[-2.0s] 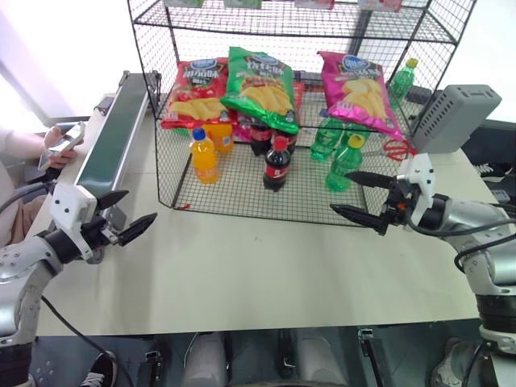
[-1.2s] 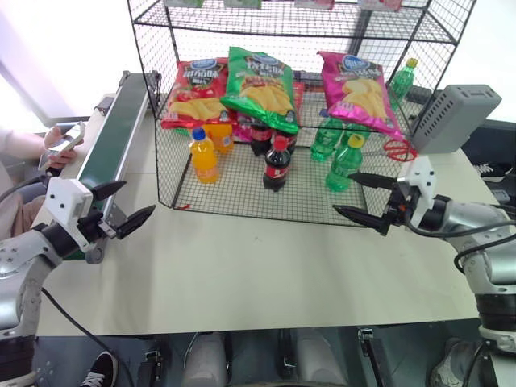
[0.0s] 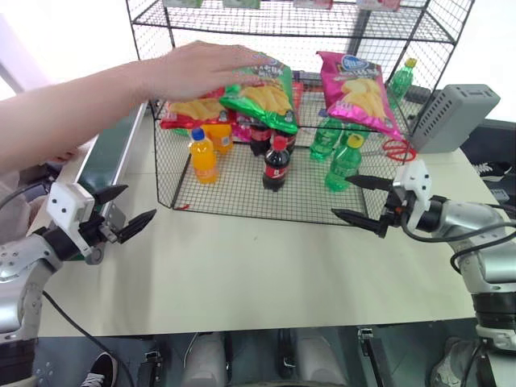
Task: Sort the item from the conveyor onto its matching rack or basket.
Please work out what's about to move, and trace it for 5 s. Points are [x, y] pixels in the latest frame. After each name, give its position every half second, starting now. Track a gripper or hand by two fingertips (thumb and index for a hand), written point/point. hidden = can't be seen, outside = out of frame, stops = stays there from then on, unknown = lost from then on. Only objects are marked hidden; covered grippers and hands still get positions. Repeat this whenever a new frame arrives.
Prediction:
pink chip bag: [358, 94] [358, 95] [302, 109] [143, 87] [105, 51] [124, 74] [123, 97] [113, 118] [103, 139] [92, 168] [76, 204]
left gripper: [128, 185]/[156, 210] [128, 185]/[157, 210] [132, 183]/[160, 208] [135, 185]/[162, 210] [137, 183]/[164, 209] [142, 197]/[166, 224] [125, 208]/[150, 238] [93, 214]/[124, 246] [61, 220]/[98, 254] [30, 228]/[55, 264] [28, 218]/[48, 249]
right gripper: [345, 178]/[331, 210] [345, 178]/[331, 210] [343, 177]/[329, 207] [341, 173]/[327, 205] [340, 174]/[327, 205] [338, 170]/[325, 202] [320, 177]/[308, 210] [290, 189]/[282, 224] [261, 201]/[256, 238] [246, 210]/[244, 248] [248, 200]/[244, 236]
hand on the left: [59, 128]/[82, 143] outside outside [68, 122]/[85, 148] [63, 123]/[82, 149] outside outside outside [60, 125]/[81, 139] stops
hand on the right: [260, 79]/[274, 60] [340, 76]/[339, 64] [306, 71]/[315, 52] [107, 18]/[121, 2] [86, 16]/[89, 7] [130, 67]/[140, 68] outside outside outside outside outside

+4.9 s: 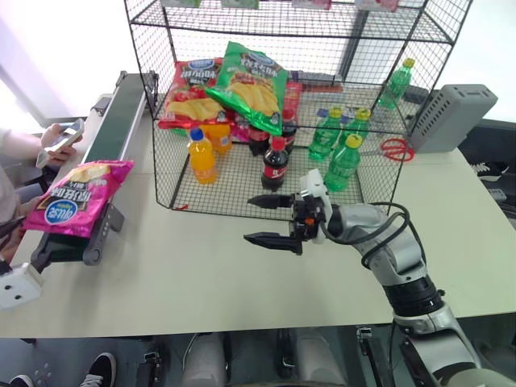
pink chip bag: [79, 197] [62, 234] [56, 185] [127, 206] [189, 215] [223, 214] [248, 205] [286, 185] [370, 93] [366, 76] [340, 79]
left gripper: [25, 217]/[49, 252] [40, 223]/[44, 237] [44, 202]/[52, 211] [122, 211]/[129, 218] [177, 216]/[182, 222] [196, 218]/[200, 226] [195, 213]/[196, 226] [191, 204]/[192, 222] [209, 187]/[219, 210] [217, 179]/[231, 206] [223, 175]/[239, 204]
right gripper: [248, 201]/[244, 236] [251, 198]/[246, 234] [253, 195]/[247, 231] [266, 208]/[268, 242] [272, 223]/[279, 255] [278, 230]/[285, 257] [287, 230]/[291, 246] [309, 221]/[310, 227] [363, 142]/[362, 149] [373, 110]/[371, 116] [372, 90]/[370, 95]
hand on the left: [58, 125]/[81, 138] [59, 125]/[82, 138] [59, 124]/[82, 138] [63, 124]/[85, 138] [61, 125]/[84, 138] [61, 125]/[84, 138] [63, 124]/[86, 137] [66, 123]/[88, 136] [69, 121]/[91, 134] [68, 121]/[90, 135] [65, 123]/[87, 136]

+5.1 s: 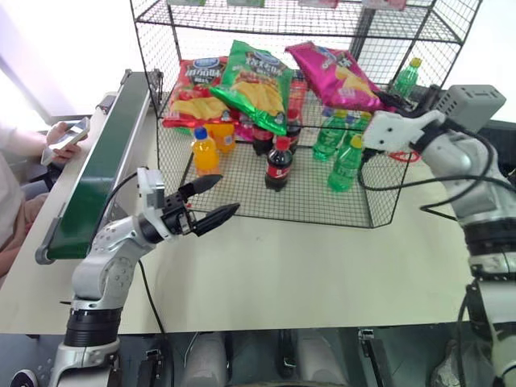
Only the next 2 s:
left gripper: [223, 176]/[240, 204] [221, 178]/[239, 206] [224, 180]/[243, 207] [208, 182]/[228, 209] [184, 189]/[206, 214]
right gripper: [367, 88]/[365, 94] [368, 91]/[361, 100] [374, 73]/[351, 116] [362, 115]/[345, 151] [339, 181]/[331, 212]

